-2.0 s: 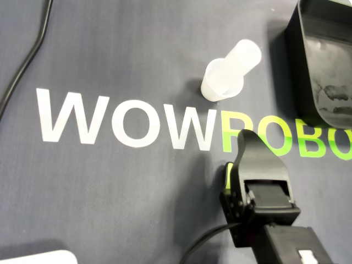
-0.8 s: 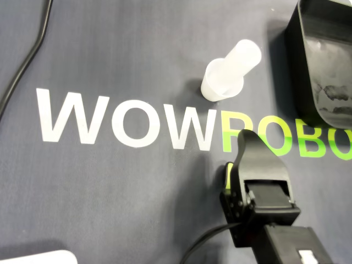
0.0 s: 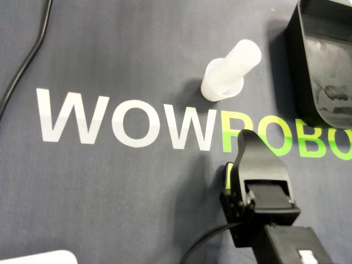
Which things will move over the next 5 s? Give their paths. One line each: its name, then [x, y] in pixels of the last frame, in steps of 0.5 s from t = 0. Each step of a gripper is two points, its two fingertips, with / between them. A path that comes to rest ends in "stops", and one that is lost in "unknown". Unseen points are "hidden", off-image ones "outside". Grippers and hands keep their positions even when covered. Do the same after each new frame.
gripper: [231, 146]/[227, 164] [231, 146]/[227, 164] [231, 146]/[227, 164] [231, 146]/[227, 164] [256, 101]/[248, 121] [294, 1]/[307, 23] outside [234, 3]/[259, 9] [220, 31]/[243, 35] [211, 45]/[233, 48] [218, 48]/[228, 49]

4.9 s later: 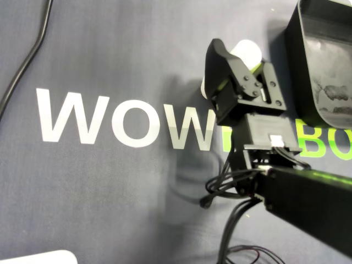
white plastic tube: [234, 67] [238, 66] [251, 50] [302, 10] hidden hidden hidden hidden hidden hidden [277, 20]
gripper: [215, 47]/[228, 49] [222, 48]/[227, 49] [229, 34]/[233, 35] outside outside outside outside outside outside outside outside

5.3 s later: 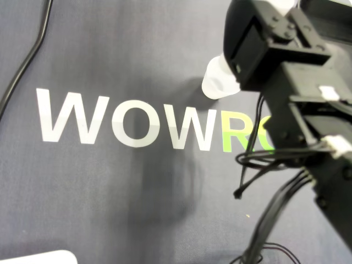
white plastic tube: [259, 30] [243, 38] [245, 42] [238, 56] [236, 62] stops
gripper: [234, 2]/[239, 2] [224, 19]/[228, 19] [226, 25]/[233, 25] outside [295, 3]/[291, 30] [246, 108]/[240, 129] [233, 143]/[228, 162] [235, 146]/[230, 164] stops

